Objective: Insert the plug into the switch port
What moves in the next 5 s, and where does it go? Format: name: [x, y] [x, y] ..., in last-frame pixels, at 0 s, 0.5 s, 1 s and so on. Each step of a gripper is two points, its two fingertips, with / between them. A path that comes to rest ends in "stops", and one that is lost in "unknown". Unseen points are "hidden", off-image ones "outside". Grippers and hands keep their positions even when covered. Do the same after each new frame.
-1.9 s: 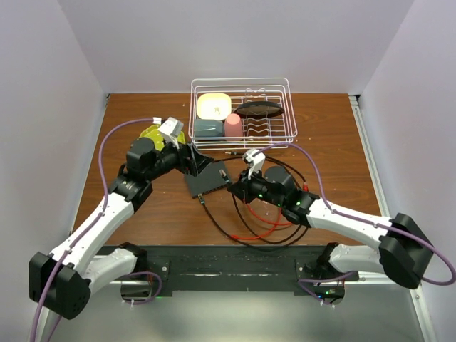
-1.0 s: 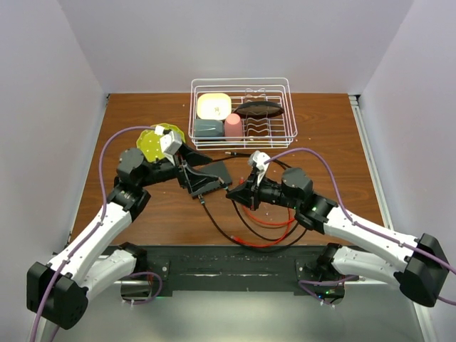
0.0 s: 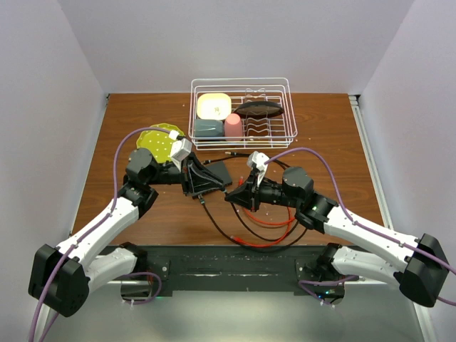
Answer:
black network cable: [259, 196] [259, 194] [257, 190] [256, 187] [255, 185] [254, 184] [254, 184] [254, 186] stops
robot's left gripper: [222, 182]/[222, 183] [223, 179]/[223, 179] [221, 161]/[221, 161] [211, 148]/[211, 148] [206, 147]/[207, 147] [204, 146]/[204, 146] [205, 147]/[205, 147] [207, 149]/[207, 149] [212, 151]/[212, 151] stops
robot's right gripper: [225, 198]/[225, 198] [226, 196]/[228, 192] [226, 190]/[238, 175] [212, 185]/[231, 170] [209, 176]/[231, 163] [207, 173]/[223, 163] [206, 168]/[219, 161] [208, 165]/[217, 159] [211, 169]/[218, 162] [215, 165]/[218, 163] [217, 164]/[217, 164]

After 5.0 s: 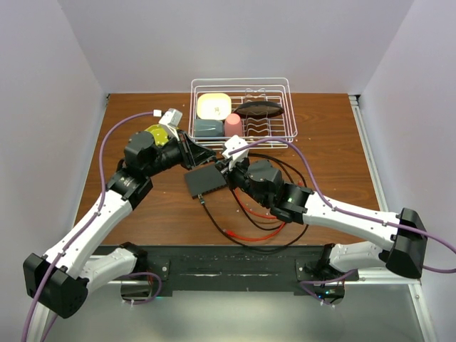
black network cable: [255, 188] [256, 192] [258, 199] [259, 202] [259, 203] [259, 204] [259, 205] [258, 206] stops
red network cable: [265, 214] [267, 216] [274, 220] [276, 221] stops
robot's left gripper: [214, 151]/[214, 151] [202, 145]/[219, 151] [182, 141]/[204, 145] [187, 156]/[208, 157] [178, 147]/[201, 149] [186, 157]/[205, 160] [199, 163]/[213, 167] [199, 171]/[212, 173] [199, 173]/[211, 174] [196, 173]/[210, 175] [195, 171]/[210, 173]
robot's right gripper: [217, 164]/[217, 164] [220, 171]/[220, 171] [227, 200]/[227, 200] [224, 207]/[224, 207] [221, 203]/[221, 203] [221, 209]/[221, 209] [220, 213]/[220, 213] [217, 215]/[217, 215] stops

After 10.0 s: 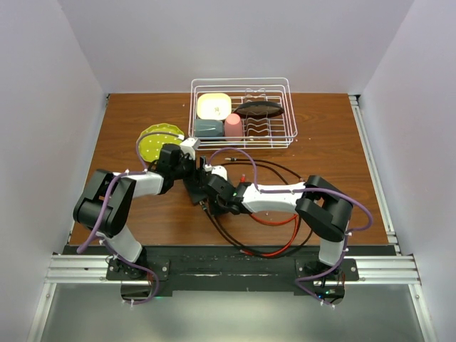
robot's left gripper: [200, 173]/[213, 177] [201, 173]/[210, 176] [202, 173]/[209, 175] [205, 173]/[210, 174] [206, 171]/[211, 173] [204, 172]/[209, 173] [202, 172]/[207, 173] [201, 171]/[206, 172] [197, 174]/[201, 174] [184, 175]/[200, 174] [178, 165]/[195, 164]
robot's right gripper: [213, 209]/[213, 209] [212, 209]/[212, 209] [212, 209]/[212, 209] [211, 208]/[211, 208] [212, 206]/[212, 206] [212, 206]/[212, 206] [211, 204]/[211, 204] [209, 203]/[209, 203] [217, 204]/[219, 204] [216, 204]/[220, 203] [213, 210]/[218, 209]

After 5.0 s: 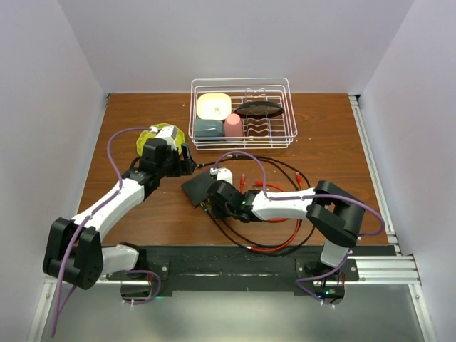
red network cable: [271, 201] [271, 201] [271, 201] [271, 201] [271, 201] [271, 201] [271, 201] [271, 201] [266, 200] stops
robot's left gripper: [178, 165]/[195, 164] [176, 149]/[197, 151] [177, 146]/[198, 149] [178, 149]/[199, 152] [179, 150]/[199, 152] [178, 151]/[198, 154] [177, 152]/[198, 155] [180, 149]/[200, 152] [189, 146]/[206, 153] [195, 148]/[210, 157] [205, 155]/[214, 167]
robot's right gripper: [213, 210]/[218, 209] [212, 194]/[234, 189] [221, 195]/[245, 190] [225, 194]/[249, 189] [229, 183]/[252, 181] [235, 182]/[246, 181] [239, 180]/[239, 180] [240, 182]/[240, 182] [225, 185]/[225, 185] [222, 183]/[222, 183] [230, 184]/[230, 184]

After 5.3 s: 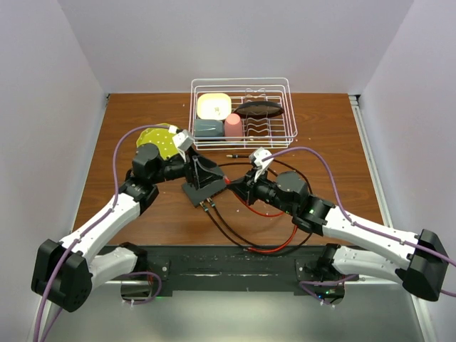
robot's left gripper: [216, 164]/[222, 175] [224, 172]/[226, 180] [227, 178]/[227, 178] [227, 177]/[227, 177] [227, 177]/[227, 177] [227, 176]/[227, 177] [227, 176]/[227, 177] [214, 155]/[226, 169] [184, 144]/[206, 148] [183, 157]/[205, 159] [188, 171]/[207, 172]
robot's right gripper: [228, 184]/[228, 184] [228, 185]/[228, 185] [227, 185]/[227, 185] [230, 187]/[238, 179] [228, 190]/[232, 186] [227, 189]/[231, 185] [229, 187]/[229, 187] [230, 187]/[230, 187] [230, 189]/[230, 189] [231, 198]/[231, 198] [230, 206]/[230, 206]

